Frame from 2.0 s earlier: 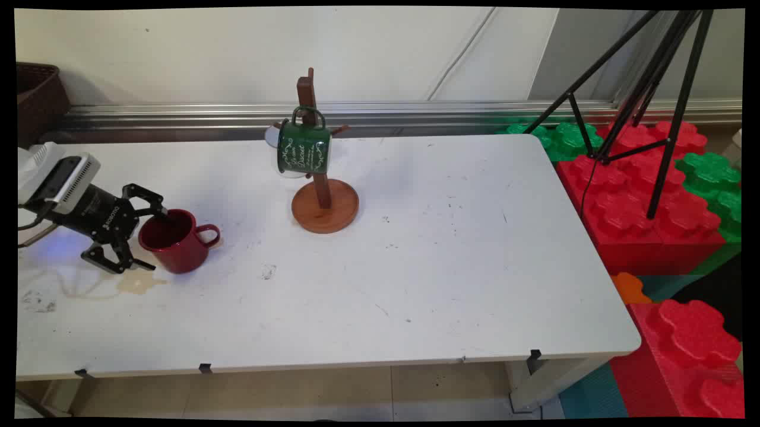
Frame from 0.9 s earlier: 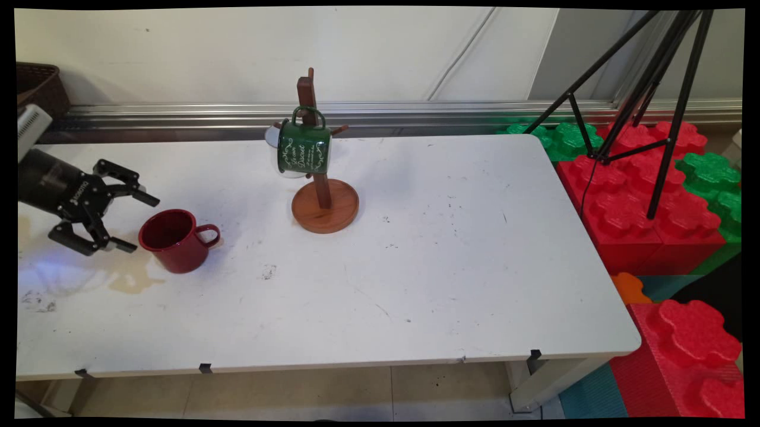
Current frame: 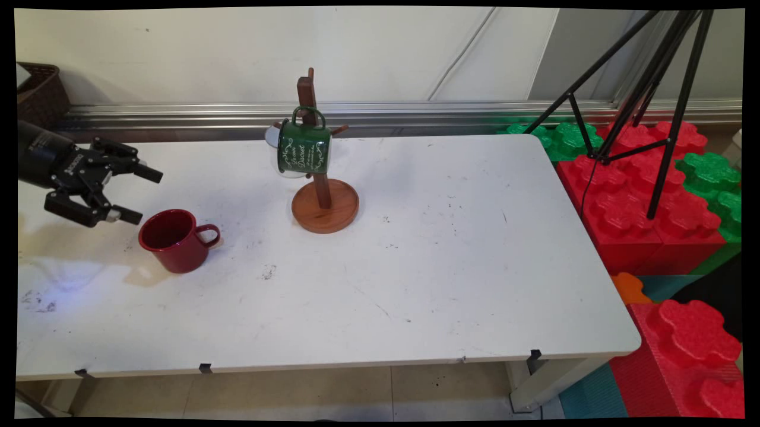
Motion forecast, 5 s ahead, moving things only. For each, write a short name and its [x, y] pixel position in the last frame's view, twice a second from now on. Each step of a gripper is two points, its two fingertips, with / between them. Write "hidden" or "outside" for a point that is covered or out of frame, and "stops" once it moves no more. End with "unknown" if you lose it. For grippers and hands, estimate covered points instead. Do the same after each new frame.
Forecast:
robot gripper: [161, 178]/[140, 219] [170, 165]/[151, 203] [182, 156]/[164, 191] [206, 143]/[190, 174] [236, 141]/[225, 172] [261, 143]/[252, 173] [285, 147]/[278, 177] [297, 148]/[292, 179] [303, 153]/[301, 173] [309, 158]/[309, 167] [309, 159]/[310, 166]

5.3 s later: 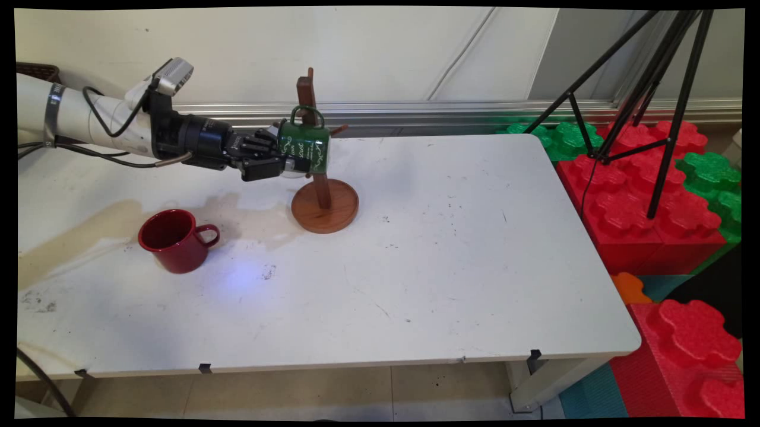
green mug with white lettering: [304, 146] [299, 139] [288, 140] [268, 148] [240, 151] [217, 151] [204, 154] [197, 158] [193, 163] [192, 170] [192, 177]
robot gripper: [309, 159]/[310, 166] [304, 153]/[305, 160] [292, 157]/[293, 165] [271, 166]/[272, 175] [243, 170]/[242, 178] [220, 170]/[218, 178] [206, 171]/[203, 179] [197, 174]/[194, 182] [192, 178]/[188, 185] [190, 184]/[186, 191] [190, 190]/[185, 197]

